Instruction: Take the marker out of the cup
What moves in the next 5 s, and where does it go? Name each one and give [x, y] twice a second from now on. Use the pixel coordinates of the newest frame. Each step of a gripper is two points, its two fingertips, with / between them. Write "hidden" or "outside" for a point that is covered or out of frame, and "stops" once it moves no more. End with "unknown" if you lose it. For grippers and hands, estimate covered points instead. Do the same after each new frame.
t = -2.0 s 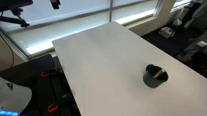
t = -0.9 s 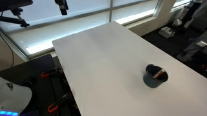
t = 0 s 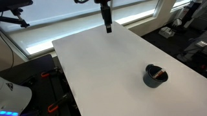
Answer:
gripper: [109, 32]/[107, 25] [132, 40]/[128, 32] [139, 43]/[135, 35] [146, 45]/[142, 38] [159, 52]/[152, 44] [165, 60]/[156, 52] [171, 64]/[159, 55] [170, 65]/[159, 56] [169, 67]/[158, 58] [169, 72]/[158, 63] [167, 75]/[158, 67]

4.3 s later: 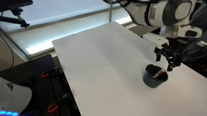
gripper: [170, 70]/[159, 61] [168, 75]/[158, 66] [167, 75]/[158, 68] [170, 74]/[159, 65] [175, 71]/[163, 62] [175, 74]/[167, 68] [175, 75]/[166, 68] [170, 75]/[162, 69] [167, 74]/[162, 71] [166, 74]/[163, 71] [163, 74]/[163, 74]

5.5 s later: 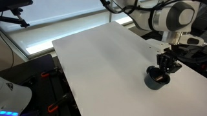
red and white marker: [159, 79] [158, 76] [159, 77] [159, 77] [161, 79] [161, 79] [161, 78] [161, 78] [163, 79] stops
dark blue cup: [157, 78] [157, 78] [157, 78] [157, 78] [158, 79] [158, 79] [158, 79] [159, 78] [161, 80] stops
gripper: [165, 77]/[162, 74] [173, 75]/[163, 67] [170, 74]/[165, 70] [170, 74]/[165, 71] [170, 76]/[167, 73] [170, 77]/[167, 74] [169, 77]/[165, 74] [172, 79]/[164, 72] [170, 76]/[167, 74] [170, 76]/[168, 75] [175, 79]/[165, 71]

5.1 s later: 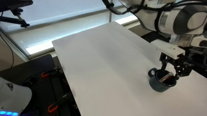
gripper: [176, 79]/[164, 70] [176, 79]/[162, 68] [176, 79]/[162, 68] [176, 80]/[162, 69] [177, 79]/[162, 69] [175, 80]/[160, 69] [174, 80]/[162, 71] [174, 79]/[162, 70] [173, 78]/[163, 70] [172, 78]/[163, 70] [171, 76]/[165, 71]

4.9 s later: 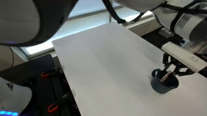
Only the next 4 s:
red and white marker: [164, 78] [164, 77] [164, 77] [165, 72] [170, 60] [150, 55] [134, 57] [130, 65] [130, 68]
gripper: [171, 76]/[165, 71] [170, 76]/[166, 72] [170, 76]/[167, 73] [171, 72]/[167, 69] [181, 56]/[176, 54] [153, 43]/[149, 41] [139, 51]/[136, 50] [134, 60]/[131, 59] [138, 62]/[129, 58]

